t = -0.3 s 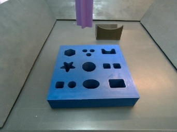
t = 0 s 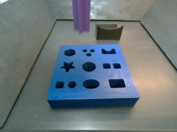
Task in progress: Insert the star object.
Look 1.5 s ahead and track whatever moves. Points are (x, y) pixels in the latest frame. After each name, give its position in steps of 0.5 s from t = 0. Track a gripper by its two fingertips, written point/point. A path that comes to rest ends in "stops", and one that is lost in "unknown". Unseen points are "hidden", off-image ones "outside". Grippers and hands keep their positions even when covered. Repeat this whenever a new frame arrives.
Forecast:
purple star peg: (81, 4) (70, 23) (60, 39) (61, 42)
robot gripper: outside (54, 17)/(78, 15) (48, 31)/(69, 29) (49, 35)/(69, 32)

